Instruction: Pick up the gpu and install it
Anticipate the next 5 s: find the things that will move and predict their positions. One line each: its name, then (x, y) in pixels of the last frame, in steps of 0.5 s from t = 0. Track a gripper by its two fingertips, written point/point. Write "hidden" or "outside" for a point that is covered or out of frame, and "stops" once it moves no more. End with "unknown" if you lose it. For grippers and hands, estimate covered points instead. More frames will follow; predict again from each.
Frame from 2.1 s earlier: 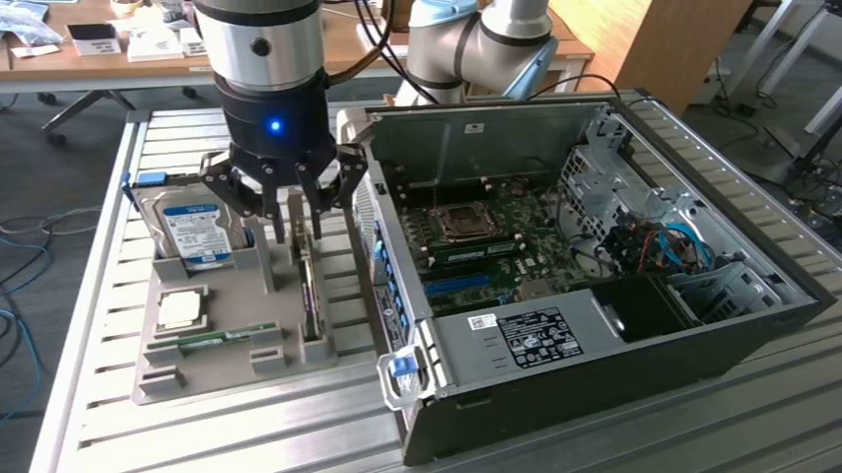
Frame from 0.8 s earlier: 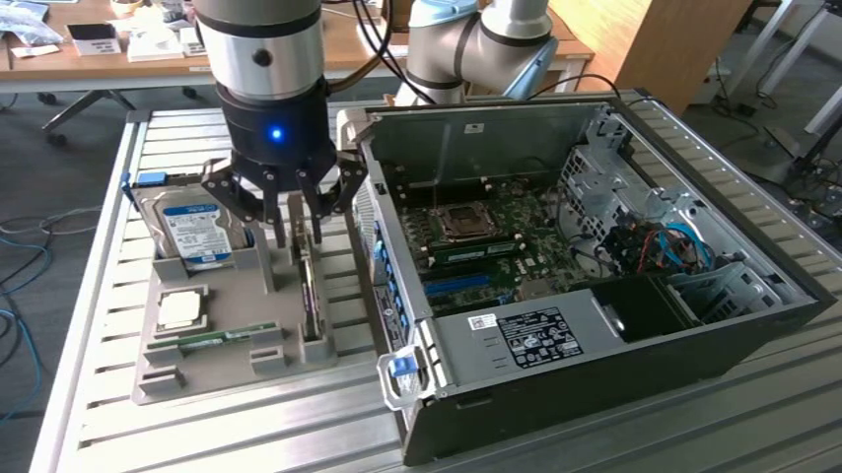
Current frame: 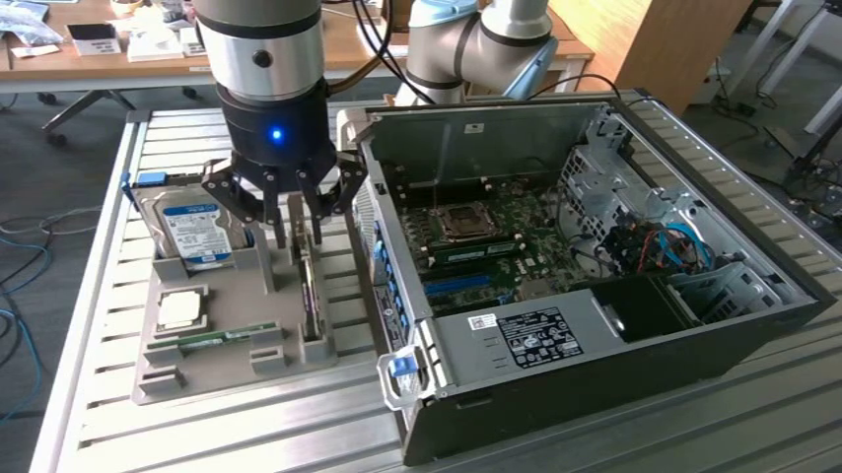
gripper: (316, 241)/(284, 244) (316, 242)/(284, 246) (317, 247)/(285, 250) (317, 247)/(285, 250) (318, 254)/(286, 257) (318, 257)/(287, 260) (319, 257)/(288, 260) (319, 257)/(288, 260) (320, 257)/(289, 260) (321, 260)/(290, 263) (321, 265)/(291, 268)

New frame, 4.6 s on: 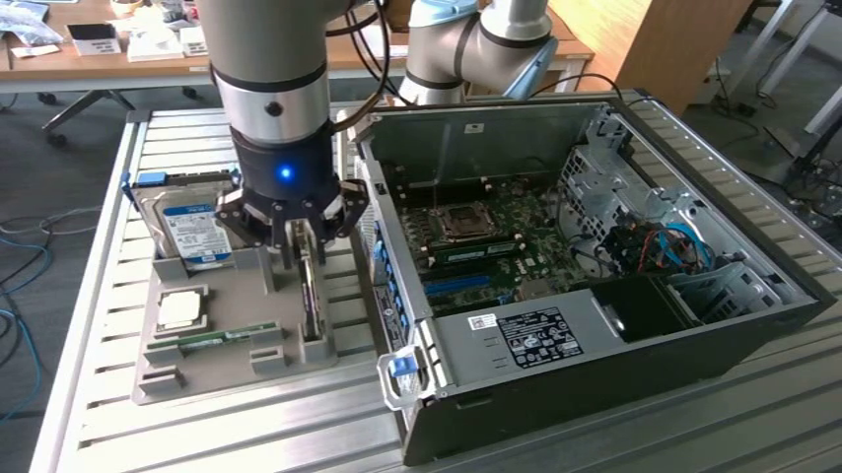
gripper: (321, 261)/(290, 265) (321, 266)/(291, 269) (321, 268)/(291, 271) (321, 268)/(291, 272) (322, 270)/(292, 273) (322, 273)/(292, 277) (322, 275)/(293, 278) (322, 276)/(293, 279) (322, 279)/(293, 282) stops

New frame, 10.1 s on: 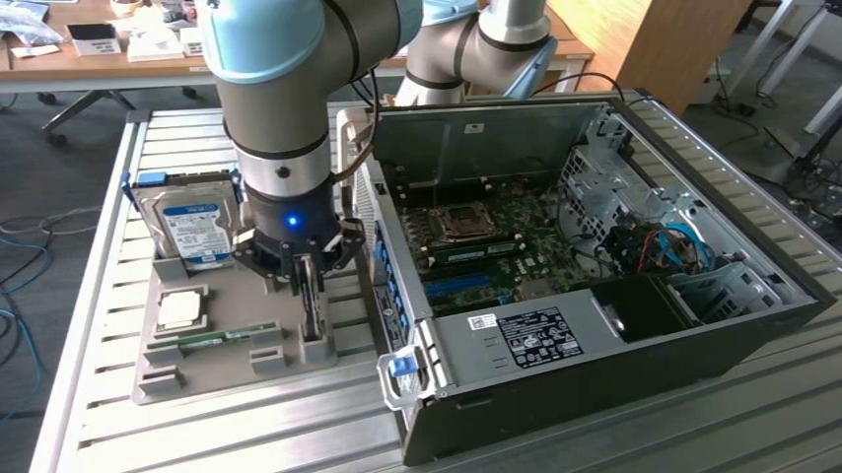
gripper: (322, 288)/(296, 291) (319, 289)/(299, 291) (318, 289)/(300, 291) (316, 289)/(302, 291) (316, 289)/(302, 291) (316, 289)/(302, 291) (316, 289)/(302, 291) (316, 288)/(302, 290) (316, 282)/(300, 285) (315, 275)/(299, 277) (314, 268)/(298, 270)

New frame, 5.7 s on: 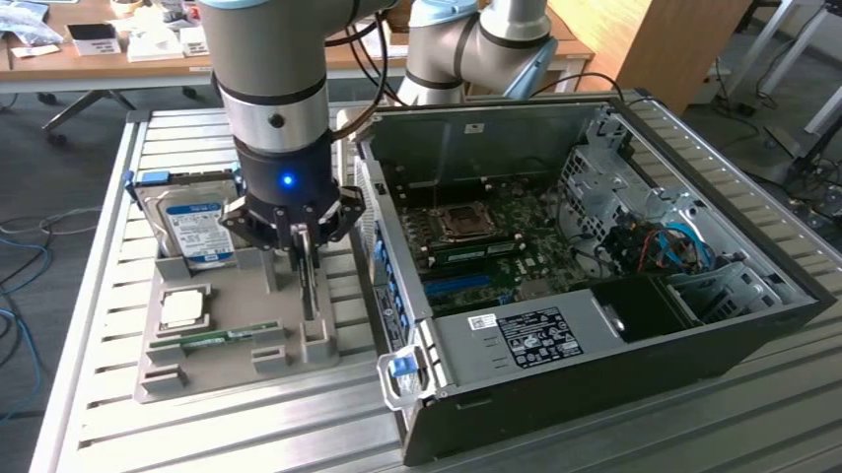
graphics card: (307, 271) (306, 268) (305, 266) (304, 260) (303, 254) (302, 247) (301, 239) (301, 235) stops
gripper: (313, 265)/(298, 266) (313, 264)/(298, 266) (313, 261)/(297, 263) (312, 255)/(296, 257) (312, 249)/(295, 251) (311, 242)/(294, 244) (310, 235)/(293, 236) (309, 229)/(292, 231) stops

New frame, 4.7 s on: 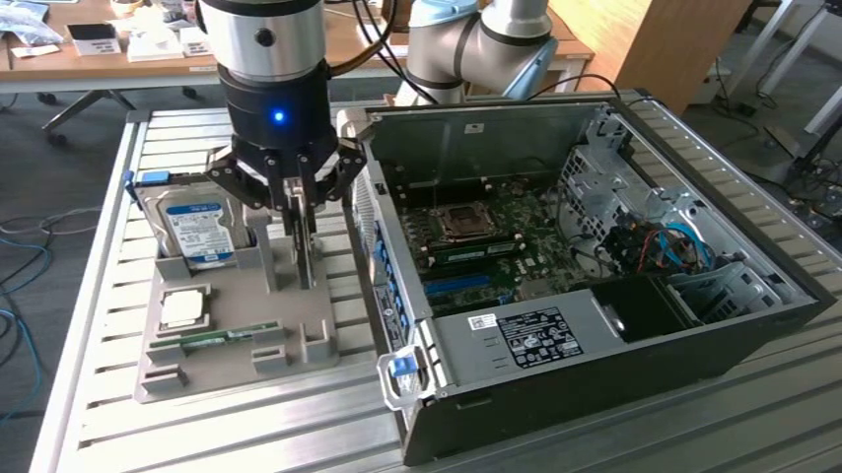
graphics card: (300, 233) (300, 230) (299, 225) (298, 218) (297, 210) (297, 203) (296, 196) (295, 188) (295, 183) stops
gripper: (309, 229)/(292, 231) (309, 226)/(292, 228) (308, 222)/(291, 224) (308, 216)/(290, 217) (307, 207)/(289, 208) (306, 197)/(287, 199) (305, 188)/(286, 190) (304, 181)/(284, 183) (303, 174)/(283, 176) stops

